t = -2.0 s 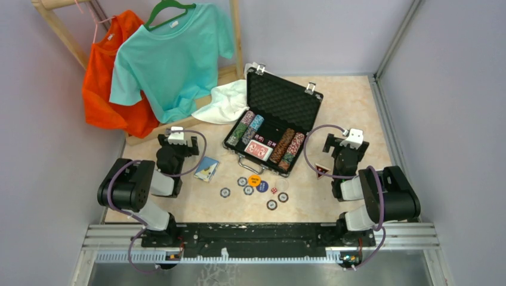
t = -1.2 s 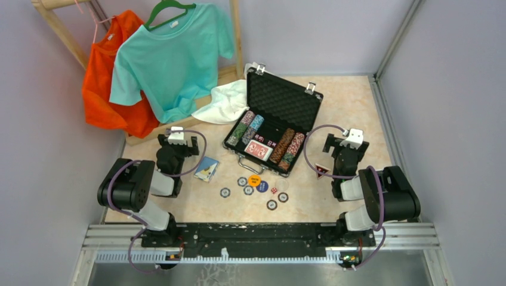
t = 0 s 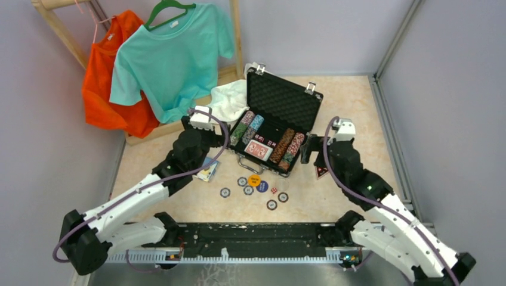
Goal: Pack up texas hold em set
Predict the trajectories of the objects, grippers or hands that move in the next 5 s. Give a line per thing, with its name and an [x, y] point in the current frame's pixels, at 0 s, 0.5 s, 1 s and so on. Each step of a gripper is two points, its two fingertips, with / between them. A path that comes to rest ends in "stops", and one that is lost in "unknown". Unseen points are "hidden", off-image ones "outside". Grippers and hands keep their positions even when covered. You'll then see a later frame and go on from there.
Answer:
robot's left gripper: [206, 121]/[230, 125] [201, 136]/[224, 136] [203, 143]/[225, 141] [208, 152]/[229, 151] [210, 154]/[231, 152] [210, 154]/[231, 153] [210, 154]/[230, 153] [209, 155]/[230, 153] [210, 156]/[231, 155] [215, 163]/[235, 163] [215, 164]/[235, 164]
robot's right gripper: [302, 146]/[327, 148] [271, 153]/[294, 150] [263, 161]/[280, 157] [267, 199]/[285, 193] [264, 203]/[281, 197] [262, 208]/[277, 203] [264, 208]/[278, 204] [266, 203]/[279, 200] [260, 205]/[276, 201] stops

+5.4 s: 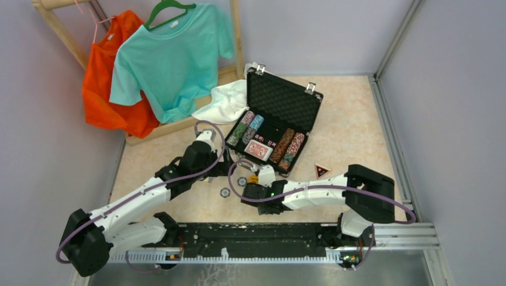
robot's left gripper: [215, 164]/[235, 164] [216, 164]/[235, 164] [218, 166]/[238, 166] [224, 169]/[242, 170] [224, 169]/[243, 170] [224, 169]/[243, 170] [224, 169]/[243, 169] [225, 169]/[243, 170] [234, 171]/[250, 173] [236, 173]/[253, 174] [237, 174]/[253, 175]
robot's right gripper: [264, 207]/[273, 204] [265, 206]/[273, 204] [270, 207]/[276, 205] [266, 205]/[282, 201] [267, 206]/[283, 204] [269, 206]/[281, 204] [270, 205]/[279, 204] [267, 202]/[276, 200] [268, 193]/[279, 190] [284, 201]/[301, 200] [284, 207]/[301, 206]

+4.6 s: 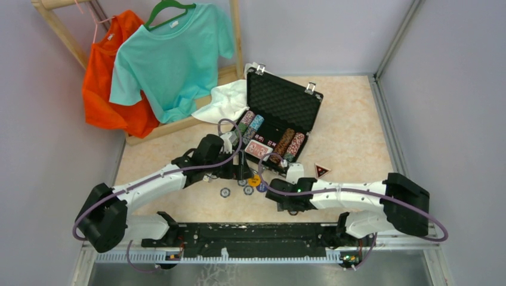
brown poker chip: [293, 210] hidden hidden hidden hidden hidden hidden hidden hidden [266, 211] [266, 212]
robot's left gripper: [237, 173]/[253, 175] [237, 174]/[253, 175] [238, 174]/[254, 176] [238, 175]/[254, 176] [238, 176]/[254, 177] [242, 176]/[256, 176] [255, 175]/[265, 174] [261, 177]/[267, 176] [263, 179]/[267, 177] [264, 180]/[268, 178] [257, 173]/[263, 171]
robot's right gripper: [284, 204]/[301, 203] [284, 208]/[299, 207] [284, 208]/[298, 208] [286, 209]/[295, 209] [285, 208]/[295, 207] [278, 197]/[287, 196] [267, 186]/[277, 184] [265, 184]/[275, 181] [265, 183]/[275, 180] [264, 183]/[275, 180] [261, 201]/[274, 196]

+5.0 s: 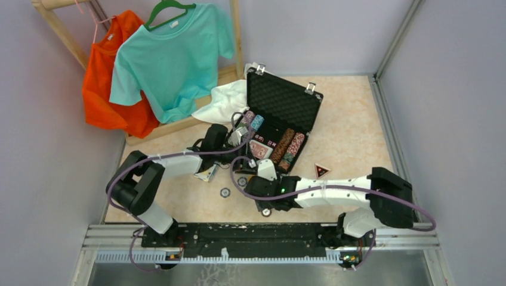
robot's left gripper: [257, 173]/[264, 171] [253, 177]/[260, 174] [251, 179]/[258, 177] [251, 180]/[258, 177] [250, 179]/[257, 177] [249, 178]/[255, 175] [252, 180]/[257, 176] [254, 182]/[257, 178] stops
robot's right gripper: [261, 201]/[274, 195] [261, 210]/[274, 205] [260, 214]/[272, 208] [263, 212]/[271, 209] [263, 210]/[271, 207] [262, 195]/[270, 192] [253, 185]/[261, 181] stops

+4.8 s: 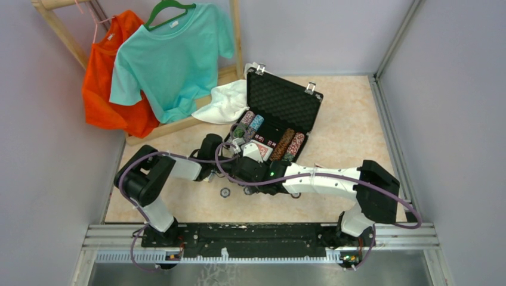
brown poker chip: hidden hidden [260, 166] [256, 176] [255, 182] [255, 182] hidden hidden hidden hidden hidden
robot's left gripper: [257, 183]/[257, 183] [258, 178]/[258, 178] [260, 169]/[260, 169] [255, 175]/[255, 175] [256, 182]/[256, 182] [256, 182]/[256, 182] [255, 182]/[255, 182] [253, 172]/[251, 176] [243, 166]/[242, 168] stops
robot's right gripper: [252, 183]/[260, 180] [254, 181]/[264, 176] [264, 167]/[269, 164] [259, 171]/[262, 168] [257, 175]/[260, 172] [256, 179]/[259, 176] [257, 179]/[257, 179] [259, 173]/[260, 173] [269, 160]/[270, 160] [274, 155]/[274, 154] [271, 154]/[272, 154]

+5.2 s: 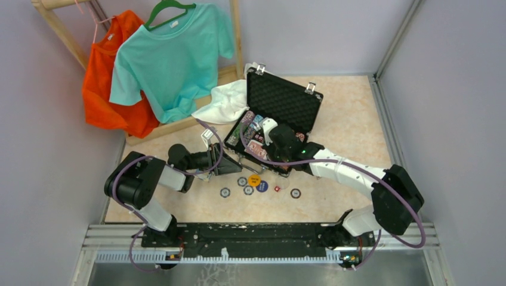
robot's left gripper: [242, 166]/[241, 168] [242, 166]/[241, 168] [242, 166]/[241, 169] [242, 167]/[241, 169] [242, 167]/[241, 169] [242, 166]/[241, 168] [259, 161]/[261, 171] [245, 159]/[256, 168] stops
robot's right gripper: [270, 156]/[270, 155] [271, 159]/[271, 159] [275, 158]/[275, 158] [275, 158]/[278, 156] [276, 155]/[278, 153] [275, 153]/[277, 152] [290, 180]/[305, 178] [291, 192]/[306, 191] [289, 191]/[302, 190] stops

